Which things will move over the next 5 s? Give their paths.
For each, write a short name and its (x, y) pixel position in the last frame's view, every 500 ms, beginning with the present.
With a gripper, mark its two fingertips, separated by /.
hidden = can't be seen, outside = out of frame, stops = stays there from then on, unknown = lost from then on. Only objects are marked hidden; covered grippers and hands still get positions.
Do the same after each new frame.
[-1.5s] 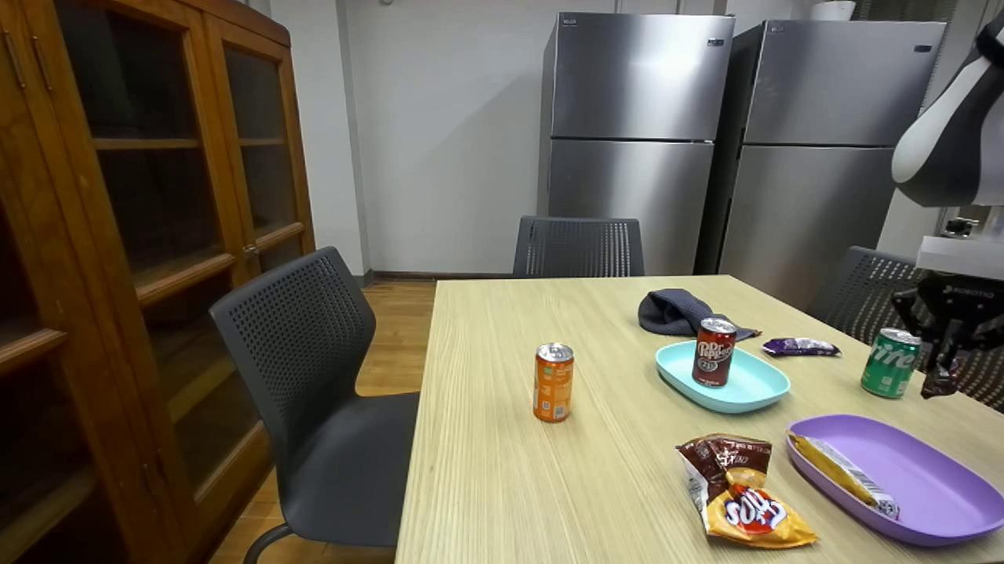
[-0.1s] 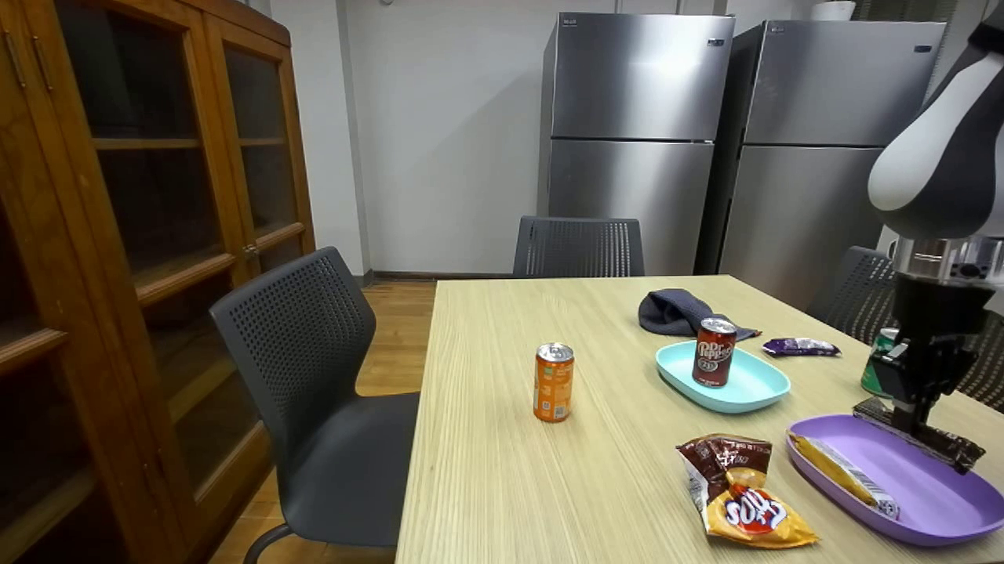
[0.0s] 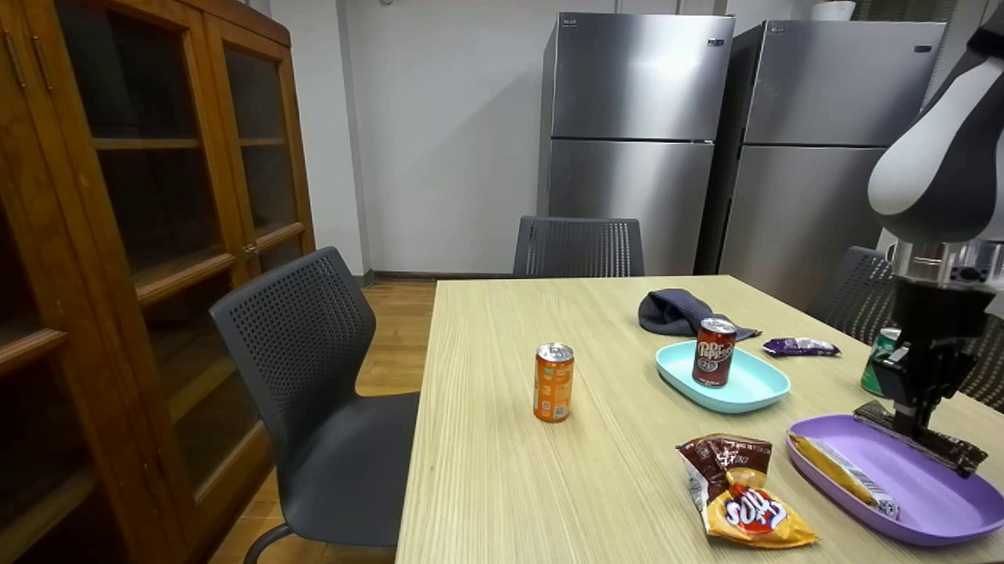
dark brown snack bar: (919, 439) (913, 454) (907, 469) (901, 481) stops
gripper: (911, 430)/(906, 431) (912, 451)/(908, 453) (900, 458)/(896, 460) (900, 455)/(886, 464) (909, 422)/(863, 437) (930, 378)/(861, 383) (943, 366)/(868, 368) (943, 367)/(868, 368) (934, 348)/(858, 344) (935, 338)/(860, 331) (945, 338)/(870, 330)

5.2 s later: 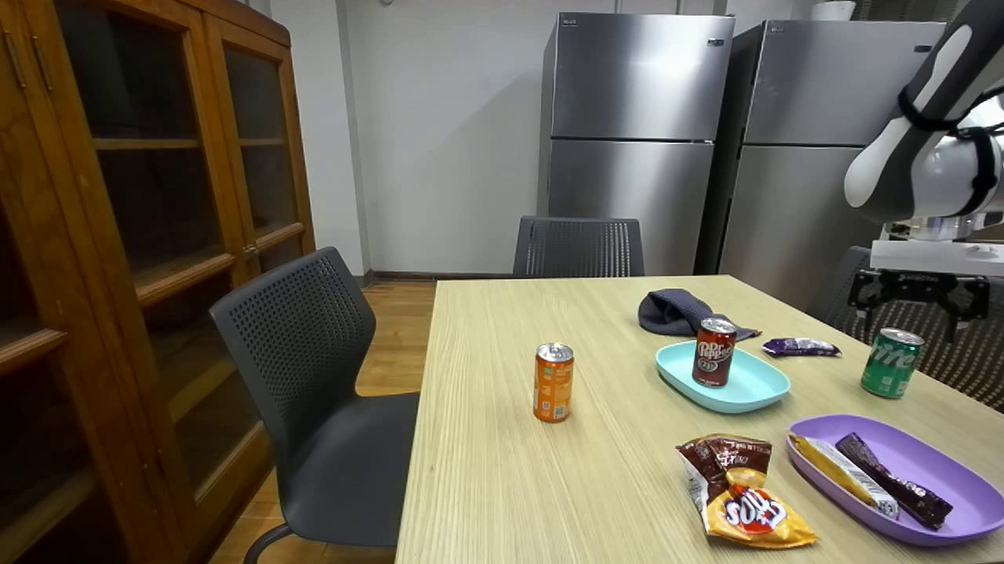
green Sprite can: (891, 363) (891, 363) (891, 363) (891, 363) (891, 362) (880, 353) (866, 343) (849, 337) (831, 333) (812, 329) (782, 332)
gripper: (945, 339)/(870, 332) (941, 344)/(868, 336) (933, 349)/(861, 341) (933, 352)/(862, 344) (921, 353)/(872, 347) (919, 353)/(871, 347) (898, 337)/(852, 331) (872, 325)/(828, 318) (858, 315)/(814, 307) (840, 321)/(796, 312) (811, 327)/(768, 317)

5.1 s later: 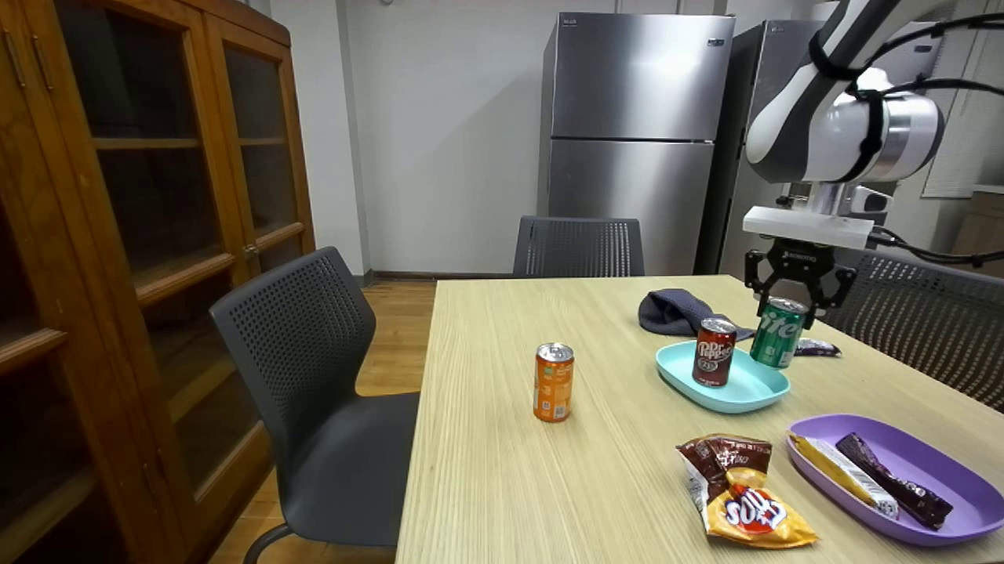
green Sprite can: (778, 332) (763, 334) (762, 342) (759, 347) (755, 350) stops
gripper: (807, 327)/(764, 317) (789, 328)/(749, 316) (790, 337)/(750, 325) (785, 342)/(748, 330) (780, 343)/(744, 331) (780, 344)/(741, 331) (791, 339)/(738, 322) (806, 325)/(752, 308) (828, 322)/(773, 305) stops

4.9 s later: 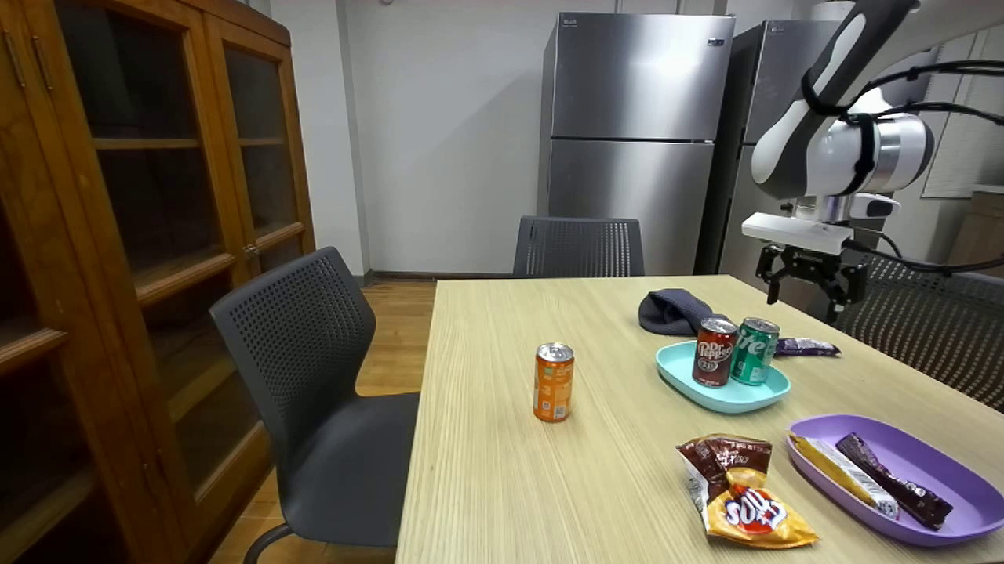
gripper: (830, 321)/(774, 304) (828, 326)/(777, 308) (823, 318)/(780, 301) (832, 322)/(791, 305) (833, 332)/(792, 315) (830, 339)/(791, 324) (831, 344)/(791, 328) (831, 344)/(791, 328) (832, 353)/(792, 338) stops

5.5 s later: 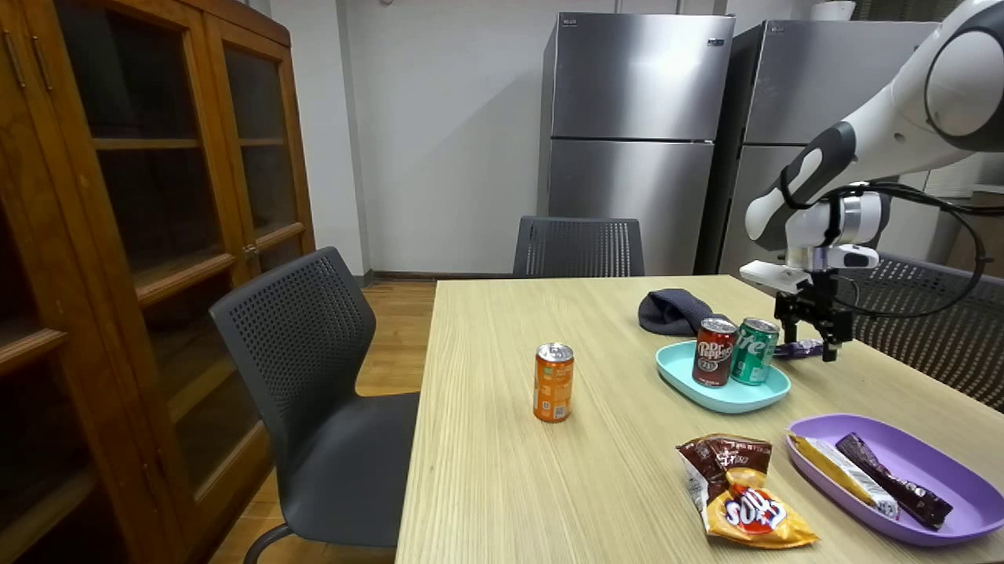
purple snack bar: (802, 349) (811, 353) (816, 354) (826, 352) (833, 346) (849, 342) (876, 345) (894, 357) (909, 368) (917, 378) (916, 385)
gripper: (830, 361)/(792, 345) (819, 360)/(801, 352) (813, 356)/(807, 353) (819, 350)/(816, 349) (827, 346)/(825, 345) (843, 341)/(840, 340) (872, 341)/(869, 340) (888, 358)/(885, 357) (905, 367)/(901, 366) (921, 379)/(915, 378) (915, 385)/(910, 384)

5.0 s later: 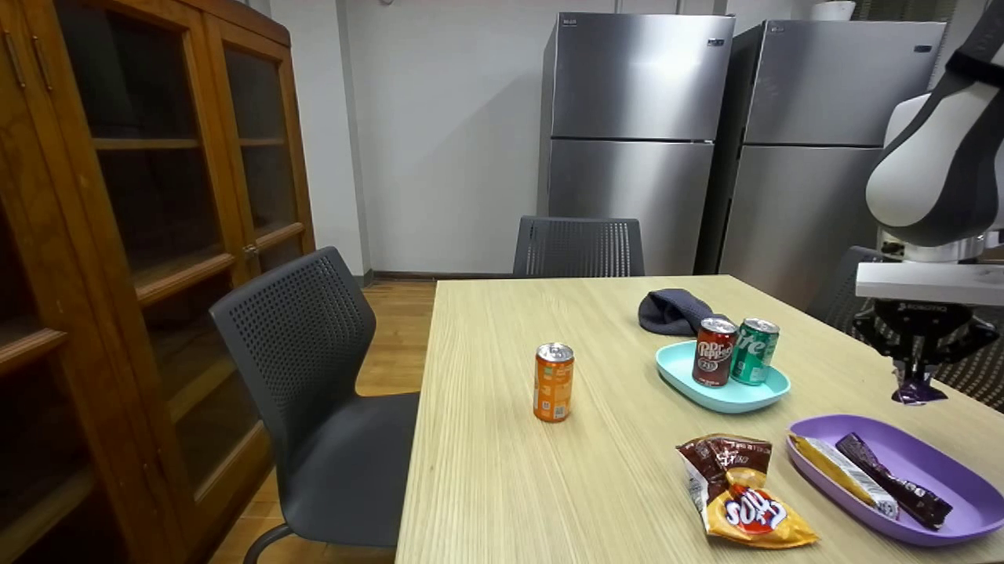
purple snack bar: (916, 385) (909, 401) (915, 425) (926, 443) (933, 466) (937, 478) stops
gripper: (915, 385)/(910, 384) (907, 401)/(901, 400) (915, 424)/(910, 424) (929, 435)/(920, 436) (953, 429)/(899, 433) (966, 416)/(885, 421) (966, 416)/(885, 421) (941, 399)/(864, 405) (868, 351)/(804, 360) (792, 332)/(736, 339) (729, 317)/(679, 326)

